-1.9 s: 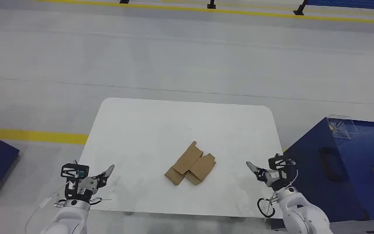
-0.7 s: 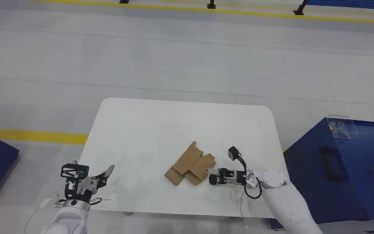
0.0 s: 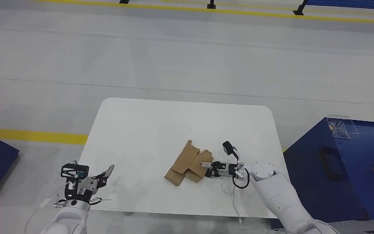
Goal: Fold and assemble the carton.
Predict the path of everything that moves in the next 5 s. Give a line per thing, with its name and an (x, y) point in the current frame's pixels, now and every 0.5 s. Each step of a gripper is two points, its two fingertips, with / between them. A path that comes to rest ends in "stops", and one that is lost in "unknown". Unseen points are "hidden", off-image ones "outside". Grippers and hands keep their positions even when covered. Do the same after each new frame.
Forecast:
brown cardboard carton: (189, 163) (186, 158) (189, 139) (192, 140) (196, 144) (204, 128) (216, 97) (212, 96) (199, 118) (199, 123) (202, 118)
robot's right gripper: (201, 163)/(205, 171) (197, 159)/(197, 159) (200, 137)/(199, 137) (218, 143)/(217, 143) (218, 143)/(217, 143) (258, 130)/(257, 131) (215, 105)/(215, 106) (228, 108)/(228, 108) (230, 131)/(229, 131) (223, 136)/(222, 135) (233, 129)/(233, 128)

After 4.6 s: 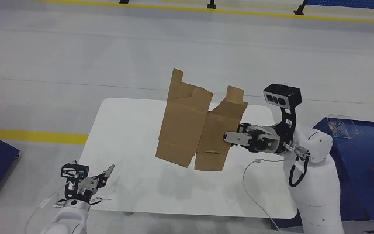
brown cardboard carton: (199, 124) (203, 117) (206, 109) (199, 133) (210, 146) (196, 167) (196, 167) (183, 187) (172, 196) (168, 199) (165, 161)
robot's left gripper: (77, 161)/(115, 166) (77, 161)/(115, 166) (77, 161)/(115, 166) (77, 161)/(115, 166) (77, 161)/(115, 166) (77, 161)/(115, 166) (98, 163)/(127, 168) (148, 190)/(136, 189) (159, 199)/(154, 199) (154, 198)/(154, 198) (152, 167)/(151, 167)
robot's right gripper: (224, 136)/(223, 136) (233, 134)/(234, 134) (229, 119)/(229, 119) (218, 143)/(219, 143) (234, 160)/(234, 159) (215, 172)/(215, 172) (211, 170)/(211, 170) (200, 186)/(199, 186) (188, 193)/(188, 193) (192, 192)/(186, 192) (208, 175)/(203, 157)

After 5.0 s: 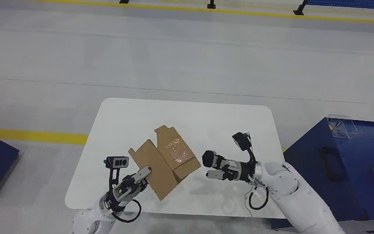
brown cardboard carton: (165, 161) (167, 161) (169, 161) (169, 162) (167, 164) (169, 164) (174, 177) (179, 192) (184, 199) (189, 195) (189, 193)
robot's left gripper: (152, 167)/(151, 167) (161, 170)/(160, 171) (153, 167)/(153, 167) (157, 171)/(156, 171) (154, 171)/(154, 172) (156, 172)/(155, 172) (143, 154)/(119, 157) (144, 148)/(114, 149) (173, 170)/(154, 170) (178, 184)/(164, 177) (170, 170)/(156, 170)
robot's right gripper: (208, 175)/(203, 157) (202, 200)/(196, 170) (204, 199)/(197, 172) (190, 188)/(186, 177) (184, 187)/(181, 176) (182, 183)/(181, 181) (189, 172)/(189, 172) (196, 192)/(196, 192) (194, 209)/(194, 208) (195, 201)/(195, 201) (195, 197)/(195, 196)

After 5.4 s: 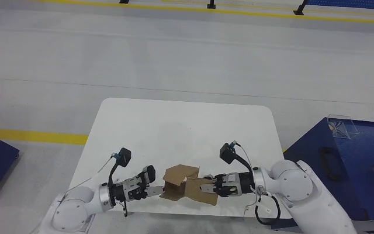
brown cardboard carton: (186, 184) (185, 187) (186, 195) (184, 195) (177, 194) (179, 183) (181, 173) (180, 165) stops
robot's left gripper: (157, 171)/(164, 190) (157, 177)/(171, 194) (171, 185)/(180, 192) (177, 190)/(179, 192) (178, 185)/(178, 185) (183, 181)/(183, 181) (188, 180)/(188, 179) (189, 177)/(189, 177) (189, 175)/(189, 174) (188, 172)/(188, 172) (189, 175)/(189, 174)
robot's right gripper: (199, 189)/(199, 188) (198, 192)/(198, 191) (194, 200)/(194, 200) (195, 201)/(195, 201) (196, 206)/(198, 190) (224, 173)/(219, 155) (212, 162)/(228, 146) (205, 172)/(224, 155) (201, 170)/(219, 154) (200, 175)/(216, 155) (203, 163)/(222, 148)

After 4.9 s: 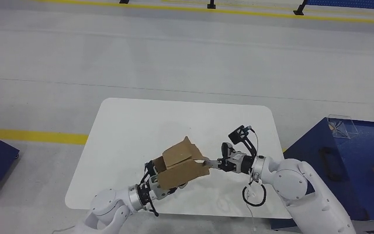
brown cardboard carton: (180, 164) (183, 173) (184, 172) (184, 170) (179, 165) (175, 161) (176, 162) (177, 163) (176, 162) (173, 159) (173, 159)
robot's left gripper: (189, 173)/(189, 173) (193, 187)/(193, 187) (190, 179)/(190, 179) (191, 179)/(191, 178) (189, 175)/(189, 175) (184, 166)/(184, 166) (186, 170)/(185, 169) (185, 168)/(185, 168) (183, 166)/(183, 165) stops
robot's right gripper: (204, 164)/(222, 148) (199, 162)/(218, 147) (208, 151)/(223, 138) (196, 164)/(212, 149) (197, 159)/(213, 145) (203, 163)/(220, 148) (190, 167)/(208, 150) (199, 142)/(223, 129) (186, 152)/(213, 132) (186, 151)/(213, 132) (195, 164)/(216, 150)

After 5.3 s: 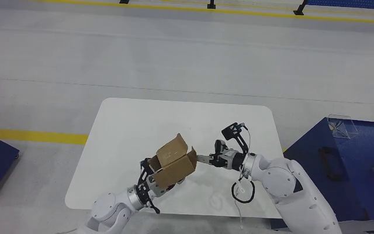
robot's right gripper: (196, 159)/(215, 145) (193, 157)/(213, 143) (189, 157)/(210, 140) (187, 158)/(208, 140) (186, 157)/(207, 139) (186, 158)/(207, 140) (187, 153)/(208, 138) (188, 161)/(208, 147) (186, 162)/(206, 148) (216, 127)/(226, 127) (227, 120)/(231, 126)

